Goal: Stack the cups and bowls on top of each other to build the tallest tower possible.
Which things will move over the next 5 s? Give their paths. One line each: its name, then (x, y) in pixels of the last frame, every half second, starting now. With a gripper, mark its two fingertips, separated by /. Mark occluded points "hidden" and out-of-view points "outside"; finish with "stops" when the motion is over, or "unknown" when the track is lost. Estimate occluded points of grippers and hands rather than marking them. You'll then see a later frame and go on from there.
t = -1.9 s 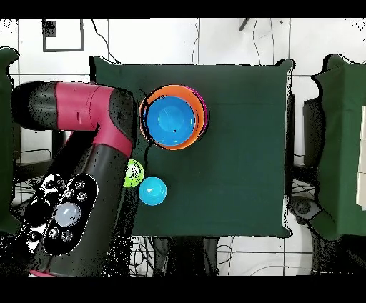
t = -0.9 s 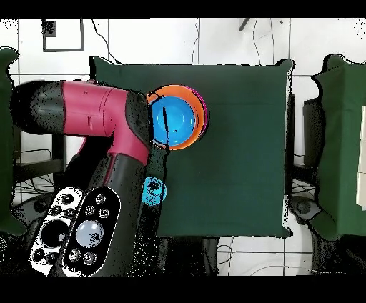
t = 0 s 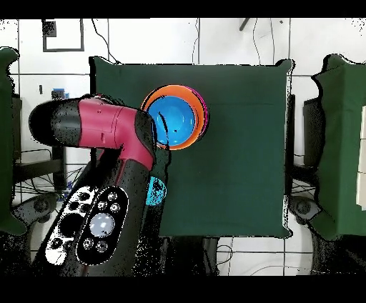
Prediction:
robot gripper: (123, 114)/(122, 148) (126, 118)/(124, 151) (128, 121)/(127, 153) (132, 125)/(130, 157) (135, 133)/(133, 163) (136, 141)/(134, 170) (136, 146)/(133, 174) (133, 149)/(130, 176) (132, 151)/(129, 178) (133, 153)/(130, 180) (132, 154)/(129, 181)

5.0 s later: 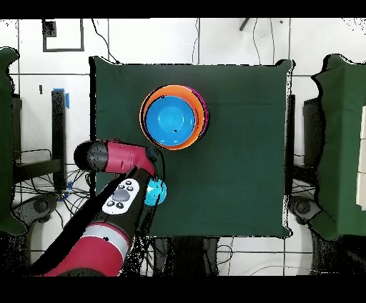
robot gripper: (132, 154)/(129, 181) (127, 157)/(124, 183) (128, 158)/(124, 184) (129, 159)/(125, 185) (125, 160)/(122, 187) (120, 161)/(117, 188) (119, 161)/(116, 188) (125, 161)/(121, 189) (132, 163)/(128, 190) stops

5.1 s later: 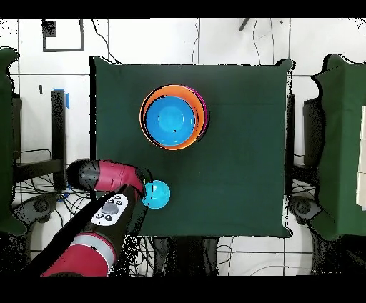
green cup: hidden (130, 175) (118, 170) (115, 152) (125, 128) (137, 102) (149, 80) (164, 67) (168, 62) (168, 61) (174, 66)
robot gripper: (133, 165)/(129, 189) (133, 163)/(129, 188) (123, 157)/(117, 183) (119, 138)/(114, 167) (127, 113)/(126, 145) (136, 86)/(139, 120) (147, 66)/(153, 100) (161, 54)/(167, 87) (165, 50)/(170, 82) (165, 48)/(171, 81) (170, 53)/(177, 86)

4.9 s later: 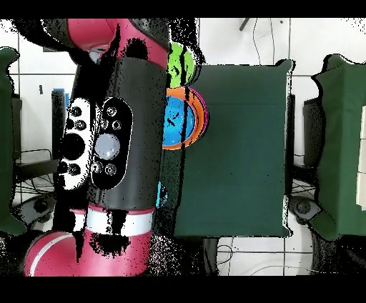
green cup: (172, 65) (184, 71) (184, 72) (183, 72) (180, 72) (179, 72) (178, 72) (178, 72) (176, 71) (174, 68) (173, 63)
robot gripper: (168, 52)/(174, 85) (179, 58)/(185, 91) (179, 58)/(186, 92) (178, 58)/(184, 92) (176, 58)/(183, 92) (174, 58)/(181, 92) (173, 58)/(180, 92) (173, 58)/(180, 92) (171, 57)/(179, 91) (169, 55)/(177, 88) (168, 51)/(177, 83)

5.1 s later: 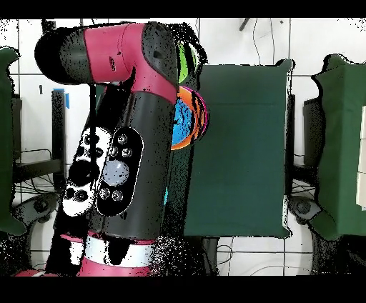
green cup: (173, 62) (172, 62) (172, 59) (177, 62) (181, 70) (185, 78) (185, 81) (186, 78) (186, 79) (184, 82) (182, 79)
robot gripper: (168, 50)/(177, 82) (166, 50)/(176, 82) (166, 47)/(177, 79) (170, 50)/(181, 82) (174, 57)/(185, 89) (178, 65)/(188, 97) (179, 68)/(189, 99) (180, 65)/(190, 97) (179, 66)/(189, 97) (177, 69)/(188, 100) (175, 66)/(186, 97)

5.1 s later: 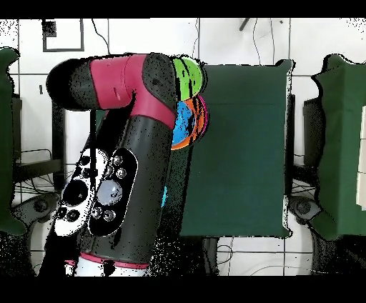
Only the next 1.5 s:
green cup: (181, 79) (177, 79) (172, 78) (173, 74)
robot gripper: (174, 66)/(185, 97) (170, 66)/(182, 97) (165, 65)/(177, 96) (165, 62)/(178, 92)

